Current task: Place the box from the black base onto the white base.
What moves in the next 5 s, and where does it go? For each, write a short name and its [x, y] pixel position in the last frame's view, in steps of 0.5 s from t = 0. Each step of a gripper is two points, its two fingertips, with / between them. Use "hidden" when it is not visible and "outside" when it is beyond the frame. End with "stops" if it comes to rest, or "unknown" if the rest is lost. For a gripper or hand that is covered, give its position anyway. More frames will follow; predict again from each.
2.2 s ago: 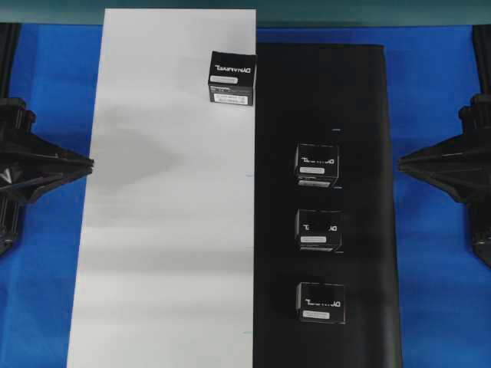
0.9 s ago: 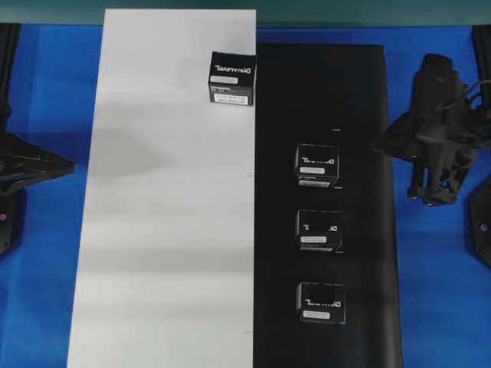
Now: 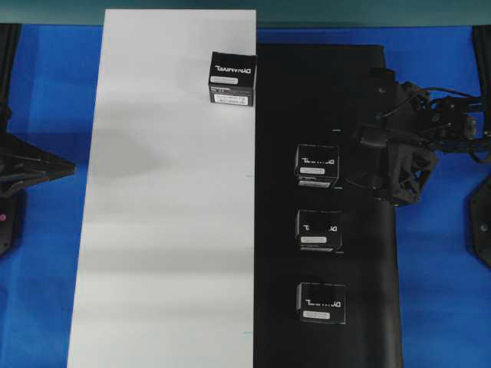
black Dynamixel box: [317, 165] [317, 165] [316, 164] [316, 164] [318, 161] [326, 154] [334, 147] [316, 140] [277, 140] [241, 140] [231, 147]
robot's right gripper: [346, 184]/[352, 132] [332, 190]/[338, 139] [308, 193]/[313, 143] [304, 192]/[310, 142] [307, 194]/[313, 147] [307, 189]/[312, 157] [327, 172]/[332, 138] [312, 162]/[317, 126] [272, 169]/[275, 131] [235, 167]/[238, 128] [227, 174]/[230, 136]

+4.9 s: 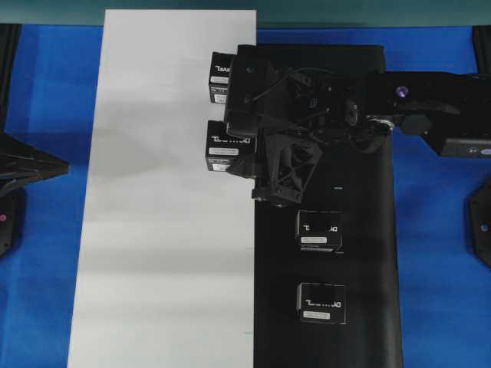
robot's right gripper: [227, 173]/[230, 135] [225, 178]/[228, 141] [227, 179]/[230, 141] [223, 186]/[228, 128] [239, 181]/[244, 122] [283, 183]/[288, 121] [339, 191]/[341, 127] [395, 203]/[393, 139] [409, 203]/[406, 139] stops

